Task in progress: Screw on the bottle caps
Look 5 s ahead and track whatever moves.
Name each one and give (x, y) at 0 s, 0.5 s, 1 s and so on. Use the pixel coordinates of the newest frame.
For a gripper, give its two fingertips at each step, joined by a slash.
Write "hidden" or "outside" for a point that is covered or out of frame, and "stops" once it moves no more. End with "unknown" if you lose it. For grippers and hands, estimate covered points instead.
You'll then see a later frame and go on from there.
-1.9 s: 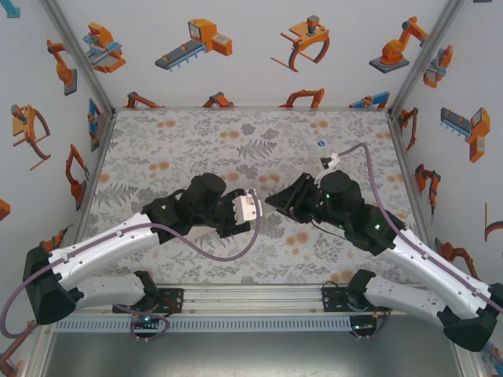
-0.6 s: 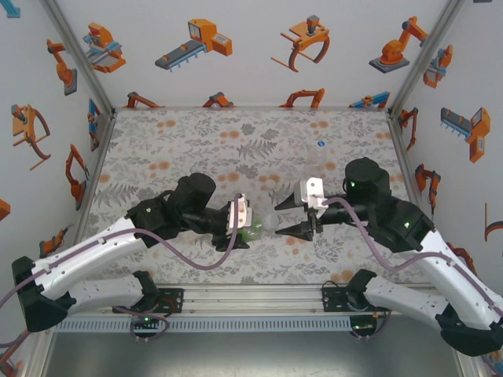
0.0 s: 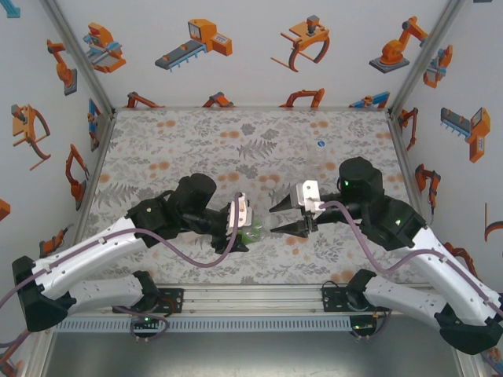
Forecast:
clear bottle with lime green label: (255, 229) (253, 227) (252, 218) (253, 214) (256, 221) (257, 228) (257, 231) (257, 231) (256, 229) (255, 223) (255, 218)
white cap of lime label bottle: (271, 221) (270, 218) hidden hidden (272, 210) (272, 218) (273, 223) (273, 223) (272, 220) (270, 214) hidden
robot's left gripper: (257, 227)/(256, 246) (256, 226)/(255, 244) (255, 210)/(257, 227) (254, 209)/(257, 226) (263, 216)/(264, 234) (263, 226)/(261, 244) (261, 228)/(259, 246) (261, 228)/(259, 247) (261, 228)/(259, 247) (258, 214)/(259, 232) (257, 203)/(260, 221)
robot's right gripper: (269, 227)/(267, 209) (266, 221)/(265, 208) (271, 189)/(277, 190) (275, 188)/(280, 193) (275, 192)/(284, 184) (275, 231)/(274, 211) (270, 229)/(269, 211) (270, 228)/(269, 211) (269, 226)/(268, 212) (270, 201)/(275, 193) (272, 188)/(278, 188)

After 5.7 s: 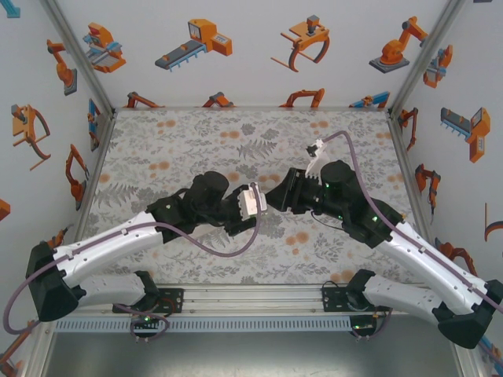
clear bottle with lime green label: (255, 210) (256, 208) (262, 203) (280, 186) (291, 169) (293, 162) stops
robot's left gripper: (261, 204)/(264, 221) (262, 201)/(266, 218) (258, 188)/(267, 217) (239, 177)/(253, 199) (214, 179)/(235, 193) (212, 181)/(233, 195) (213, 182)/(234, 195) (214, 184)/(234, 199) (212, 189)/(228, 208) (209, 205)/(221, 224) (206, 216)/(215, 231)
robot's right gripper: (268, 182)/(278, 184) (271, 178)/(279, 180) (270, 177)/(278, 178) (283, 155)/(294, 154) (290, 136)/(300, 135) (287, 134)/(297, 132) (288, 133)/(299, 132) (287, 125)/(301, 124) (301, 131)/(317, 130) (309, 153)/(324, 153) (309, 158)/(325, 158)

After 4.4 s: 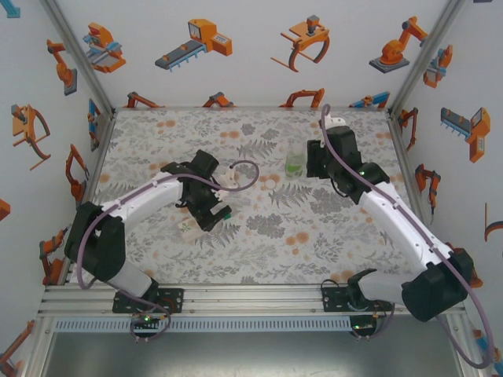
bottle with cream and dark green label: (204, 224) (204, 224) (205, 218) (204, 209) (195, 190) (186, 171) (187, 172) stops
robot's left gripper: (210, 202)/(222, 221) (206, 216)/(216, 232) (207, 218)/(214, 229) (211, 201)/(218, 212) (191, 172)/(202, 181) (185, 167)/(197, 174) (186, 167)/(197, 175) (186, 167)/(198, 175) stops
robot's right gripper: (309, 152)/(324, 151) (309, 157)/(325, 157) (310, 159)/(325, 158) (302, 159)/(316, 159) (271, 158)/(284, 156) (259, 166)/(272, 164) (258, 173)/(270, 170) stops

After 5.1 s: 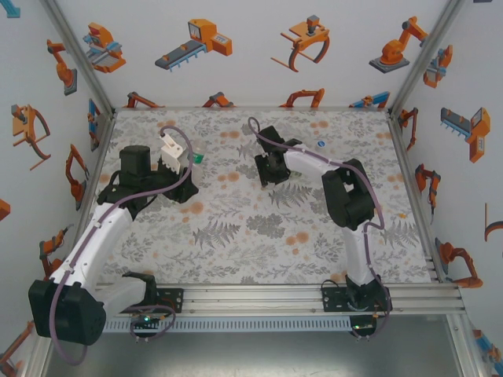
bottle with cream and dark green label: (189, 174) (189, 174) (200, 181) (207, 192) (219, 217) (229, 224) stops
white cap of cream label bottle: (270, 184) (270, 184) (273, 187) hidden (274, 199) (275, 210) (272, 213) (268, 216) stops
robot's left gripper: (189, 170)/(200, 178) (190, 171)/(201, 179) (202, 177)/(212, 187) (214, 185)/(221, 199) (229, 208)/(231, 226) (238, 218)/(239, 235) (239, 219)/(240, 236) (238, 220)/(239, 237) stops
robot's right gripper: (261, 174)/(272, 172) (260, 174)/(270, 171) (263, 176)/(273, 173) (264, 169)/(273, 164) (267, 198)/(270, 184) (271, 213)/(270, 197) (264, 221)/(261, 207) (261, 220)/(260, 205) (260, 222)/(259, 207) (261, 228)/(258, 213) (259, 224)/(257, 209)

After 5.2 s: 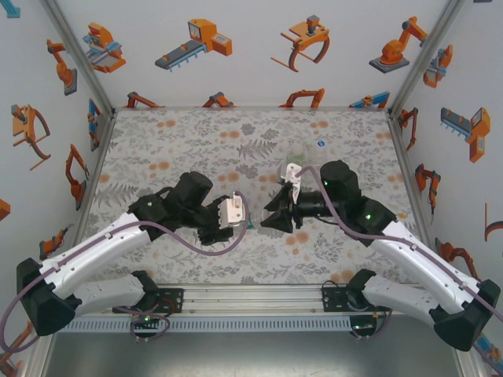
bottle with cream and dark green label: (231, 224) (231, 222) (231, 221) (236, 218) (240, 217) (240, 219) (240, 220) (240, 220) (239, 219) stops
white cap of cream label bottle: (266, 215) (264, 210) (262, 206) (267, 204) (271, 204) (272, 208) (271, 209) (271, 209) (269, 207) (270, 205) (272, 203)
robot's left gripper: (237, 218)/(239, 235) (235, 212)/(238, 229) (235, 214)/(238, 230) (248, 208)/(250, 225) (250, 207)/(252, 224) (251, 214)/(252, 231) (250, 215)/(251, 232) (250, 215)/(250, 232) (248, 213)/(249, 230) (247, 207)/(250, 223) (250, 205)/(253, 222)
robot's right gripper: (258, 214)/(260, 201) (259, 193)/(266, 196) (260, 194)/(266, 202) (261, 187)/(271, 198) (273, 173)/(285, 177) (273, 212)/(275, 189) (267, 218)/(265, 199) (266, 216)/(264, 200) (263, 207)/(264, 194) (269, 186)/(276, 189) (273, 184)/(280, 189)

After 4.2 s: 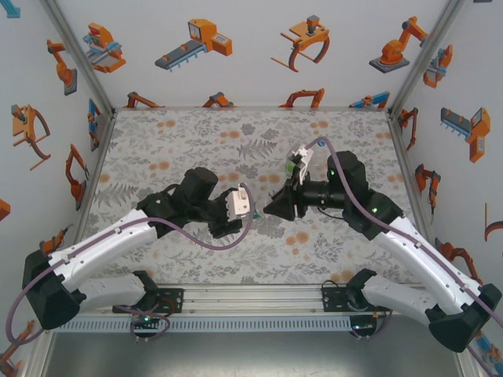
robot's left gripper: (247, 210)/(249, 226) (248, 208)/(250, 224) (252, 204)/(254, 221) (252, 205)/(254, 222) (253, 217)/(253, 234) (254, 220)/(253, 236) (253, 220)/(253, 237) (250, 214)/(252, 231) (252, 210)/(254, 226) stops
robot's right gripper: (264, 195)/(269, 187) (272, 187)/(278, 193) (272, 182)/(280, 184) (270, 177)/(281, 170) (270, 214)/(268, 191) (266, 217)/(263, 198) (266, 216)/(264, 202) (265, 203)/(268, 193) (273, 188)/(280, 190) (275, 185)/(285, 191) (274, 186)/(286, 182)

